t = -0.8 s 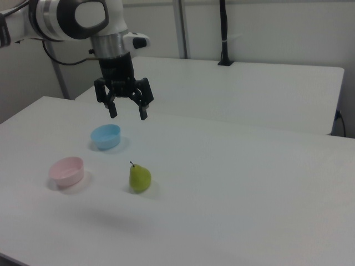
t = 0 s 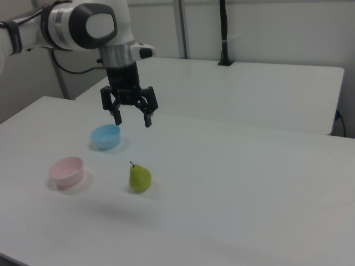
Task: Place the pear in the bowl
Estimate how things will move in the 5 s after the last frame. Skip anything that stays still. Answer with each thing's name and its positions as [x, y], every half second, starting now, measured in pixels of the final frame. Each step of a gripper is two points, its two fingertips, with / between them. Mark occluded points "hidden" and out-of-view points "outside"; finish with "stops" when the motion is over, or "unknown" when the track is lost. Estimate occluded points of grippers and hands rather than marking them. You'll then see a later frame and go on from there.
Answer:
green pear: [140, 178] [140, 178] [140, 178] [137, 174] [130, 165] [123, 156] [102, 151] [73, 155] [69, 169] stops
gripper: [149, 126]/[121, 125] [146, 145]/[119, 144] [150, 160]/[123, 160] [147, 175]/[122, 175] [145, 182]/[128, 182] [145, 170]/[128, 171] [107, 151]/[91, 153] [73, 158]/[58, 161] [75, 168]/[55, 171] [89, 140]/[66, 142] [138, 121]/[115, 120]

